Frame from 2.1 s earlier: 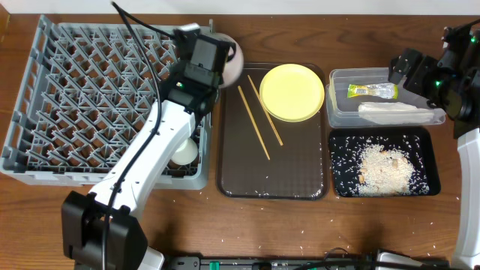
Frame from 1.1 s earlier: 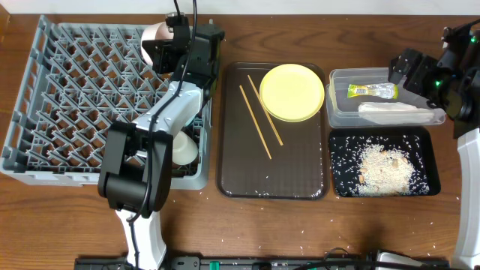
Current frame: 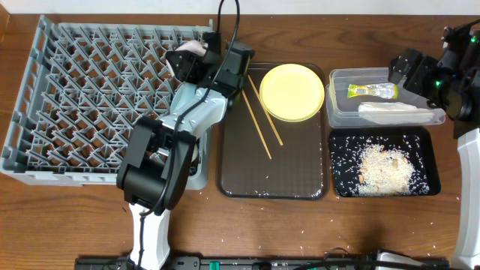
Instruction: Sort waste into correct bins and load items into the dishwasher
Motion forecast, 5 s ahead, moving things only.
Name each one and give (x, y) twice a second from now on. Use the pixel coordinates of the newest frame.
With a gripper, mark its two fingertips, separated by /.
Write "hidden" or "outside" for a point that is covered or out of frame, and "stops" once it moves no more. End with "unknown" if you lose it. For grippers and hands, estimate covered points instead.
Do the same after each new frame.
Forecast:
pale pink bowl: (188, 59) (185, 70) stops
yellow plate: (292, 92) (292, 92) (292, 92) (292, 92) (292, 92) (292, 92) (293, 91) (297, 88) (297, 80) (295, 66) (266, 36)
robot's left gripper: (168, 55)/(181, 60) (178, 48)/(200, 55) (230, 67)/(255, 67) (264, 105)/(283, 101) (271, 112)/(285, 106) (274, 113)/(284, 106) (275, 115)/(281, 110) (276, 108)/(277, 107) (269, 93)/(270, 92) (271, 79)/(272, 79) (230, 44)/(231, 44)

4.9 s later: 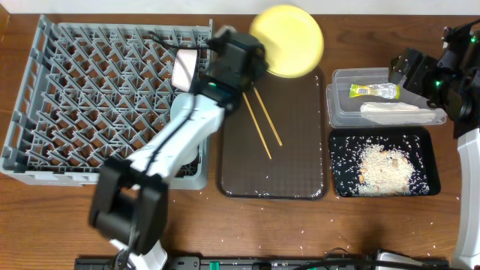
yellow plate: (287, 41) (191, 24) (143, 40) (136, 49) (136, 55) (138, 53) (146, 54) (151, 56) stops
robot's left gripper: (249, 52)/(250, 51) (154, 46)/(155, 45) (109, 56)/(110, 56) (98, 60)/(99, 60) (103, 69)/(104, 68) (104, 68)/(105, 68) (116, 67)/(129, 61) (119, 57)/(147, 47) (234, 100)/(261, 96) (252, 116)/(271, 113) (248, 118)/(258, 114)

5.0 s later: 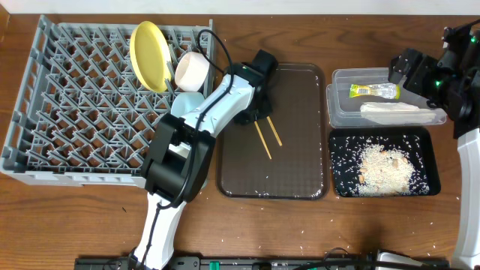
wooden chopstick: (255, 122) (221, 113) (186, 103) (154, 109) (136, 125) hidden (136, 125) stops
robot's left gripper: (248, 118)/(258, 114) (256, 119)/(257, 119) (226, 95)/(228, 95) (138, 108)/(140, 108) (134, 115)/(144, 116) (186, 82)/(202, 85) (255, 109)/(268, 108) (265, 119)/(277, 117) (269, 120)/(272, 120) (270, 123)/(276, 122) (270, 121)/(277, 120)

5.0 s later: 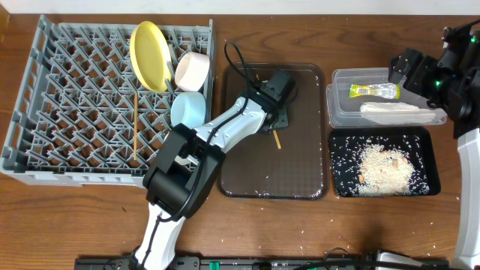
wooden chopstick: (269, 111) (269, 115) (204, 94) (157, 101) (162, 118) stops
robot's left gripper: (270, 121)/(277, 120) (272, 122)/(273, 122) (214, 95)/(215, 95) (151, 109)/(153, 109) (143, 121)/(159, 124) (110, 147)/(146, 146) (104, 175)/(146, 168) (159, 148)/(190, 142) (158, 134)/(194, 135) (133, 156)/(170, 154) (121, 157)/(159, 152)

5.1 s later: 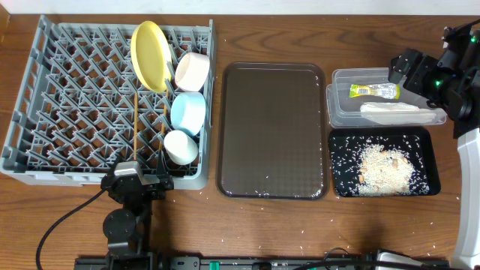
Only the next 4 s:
robot's right gripper: (391, 60)/(427, 76) (391, 60)/(427, 76) (386, 65)/(425, 76) (352, 107)/(397, 99) (346, 148)/(388, 144) (344, 155)/(386, 151) stops

